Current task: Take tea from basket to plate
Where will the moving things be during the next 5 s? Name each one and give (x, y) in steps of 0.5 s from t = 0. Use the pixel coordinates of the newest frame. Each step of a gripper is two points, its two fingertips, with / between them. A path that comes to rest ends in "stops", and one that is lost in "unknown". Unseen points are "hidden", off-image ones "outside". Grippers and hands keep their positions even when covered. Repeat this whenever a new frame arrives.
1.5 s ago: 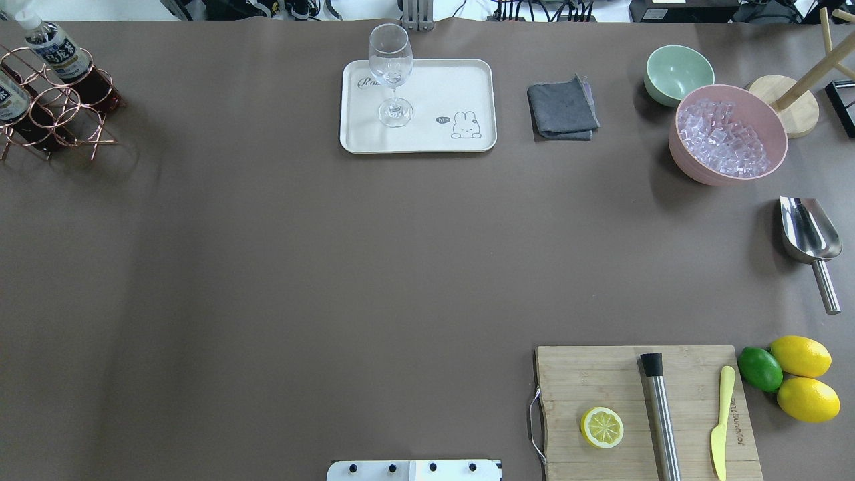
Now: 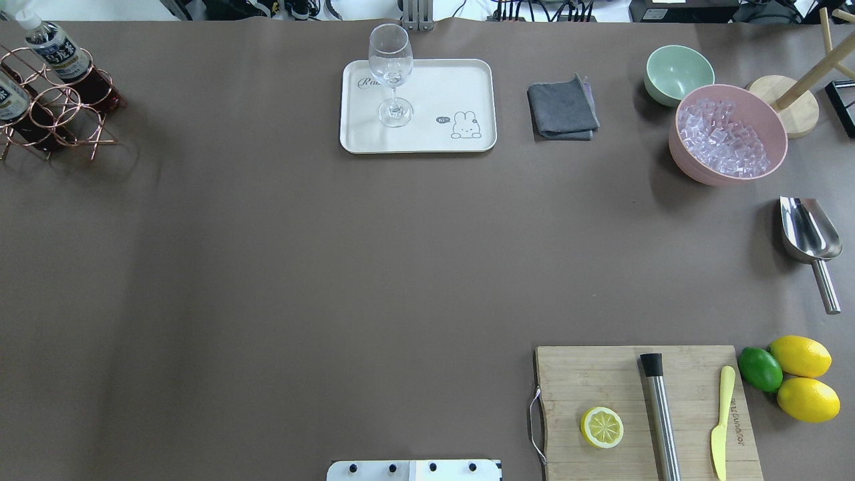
copper wire basket: (37, 99) (37, 99) (37, 99) (37, 99) (37, 99) (37, 99) (37, 99) (38, 98) (41, 89) (45, 81) (140, 126)
tea bottle with white cap: (72, 65) (72, 65) (72, 65) (72, 65) (72, 65) (72, 65) (72, 65) (73, 64) (78, 54) (82, 44) (179, 80)
tea bottle with white cap: (19, 108) (19, 108) (19, 108) (19, 108) (19, 108) (19, 108) (19, 108) (19, 107) (22, 98) (25, 89) (128, 134)
robot's left gripper: outside outside outside outside outside outside outside outside outside outside (43, 41)/(38, 23)
robot's right gripper: outside outside outside outside (780, 160)/(807, 131) (711, 139)/(727, 93) (692, 132)/(705, 81) (655, 146)/(669, 95) (576, 161)/(586, 101) (543, 182)/(551, 125) (536, 186)/(543, 129)

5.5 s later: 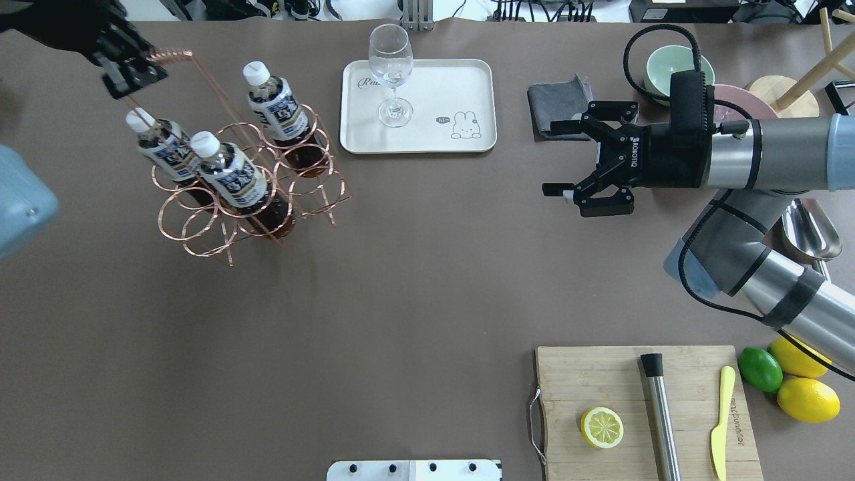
copper wire basket: (246, 176) (359, 245) (409, 270) (434, 281) (434, 278) (434, 278) (434, 278) (435, 277) (436, 275) (437, 273) (434, 268)
tea bottle with white cap: (286, 122) (410, 200) (462, 228) (489, 241) (488, 238) (488, 238) (488, 237) (488, 234) (490, 226) (492, 219) (497, 192)
tea bottle with white cap: (243, 186) (359, 260) (408, 289) (433, 301) (433, 299) (433, 299) (433, 299) (434, 298) (436, 295) (439, 292) (436, 287)
tea bottle with white cap: (175, 158) (298, 216) (350, 239) (377, 249) (377, 247) stops
robot's left gripper: (213, 104)/(206, 87) (350, 174)/(347, 156) (430, 234)/(428, 216) (445, 234)/(443, 216) stops
robot's right gripper: (545, 188)/(552, 132) (549, 190)/(556, 134) (557, 195)/(563, 138) (562, 199)/(569, 143) (548, 216)/(552, 160) (514, 243)/(516, 186) (497, 252)/(498, 194) (481, 252)/(482, 201) (477, 241)/(478, 220) (484, 222)/(486, 201) (482, 189)/(485, 167)

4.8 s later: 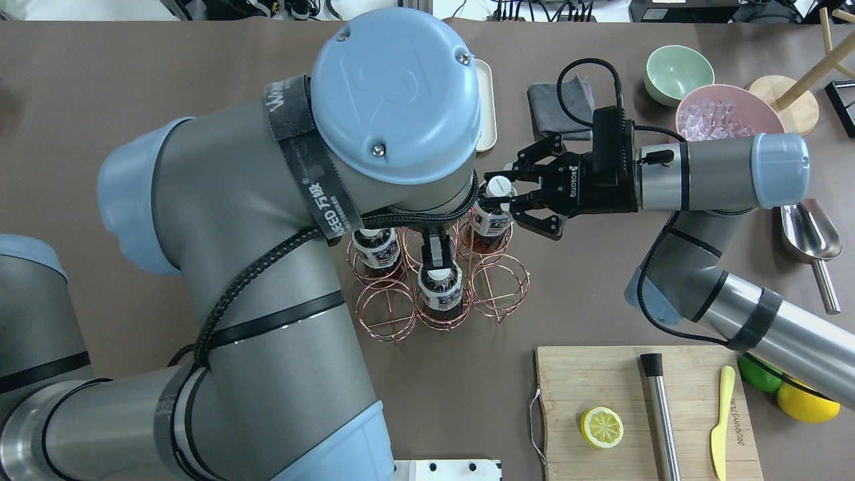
copper wire basket: (438, 271) (428, 261) (417, 251) (406, 241) (300, 241) (191, 215) (94, 163) (75, 111) (53, 76) (53, 67) (62, 72)
tea bottle with white cap: (493, 214) (505, 155) (518, 96) (530, 37) (495, 36) (466, 45) (464, 61) (459, 69) (454, 81) stops
tea bottle with white cap: (441, 290) (429, 281) (416, 272) (404, 263) (287, 257) (170, 226) (69, 170) (50, 120) (27, 84) (26, 71) (33, 77)
tea bottle with white cap: (378, 246) (367, 235) (356, 225) (345, 214) (248, 199) (148, 164) (44, 115) (31, 78) (13, 54) (13, 47) (19, 50)
robot's left gripper: (441, 231)/(439, 213) (437, 232)/(435, 214) (423, 213)/(421, 195) (364, 186)/(363, 167) (237, 198)/(241, 180) (85, 141)/(92, 125) outside outside outside outside outside
robot's right gripper: (483, 204)/(484, 183) (489, 132)/(493, 109) (524, 34)/(532, 12) outside outside (449, 8)/outside (449, 24)/(462, 13) (444, 39)/(457, 28) (441, 49)/(454, 38) (440, 53)/(459, 38) (446, 50)/(481, 20)

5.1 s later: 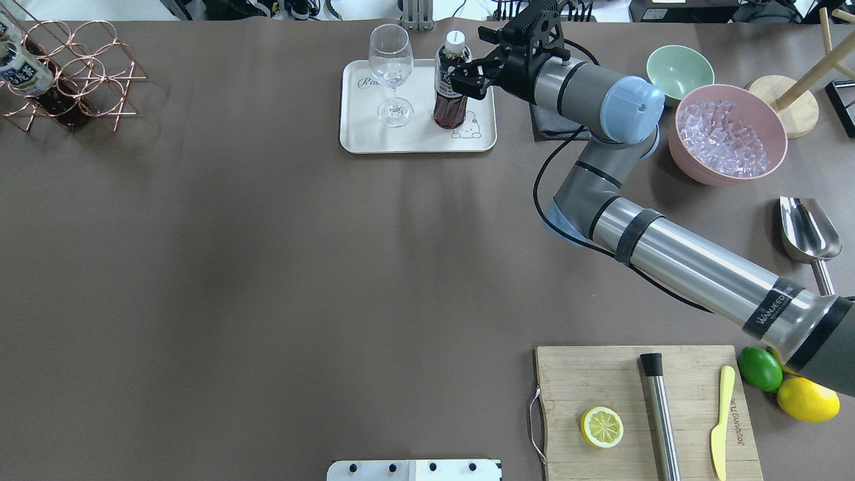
robot's right gripper: (450, 40)/(485, 9) (491, 15)/outside (557, 37)/(589, 16) (666, 127)/(704, 113) (786, 167)/(835, 165) outside outside outside outside stops

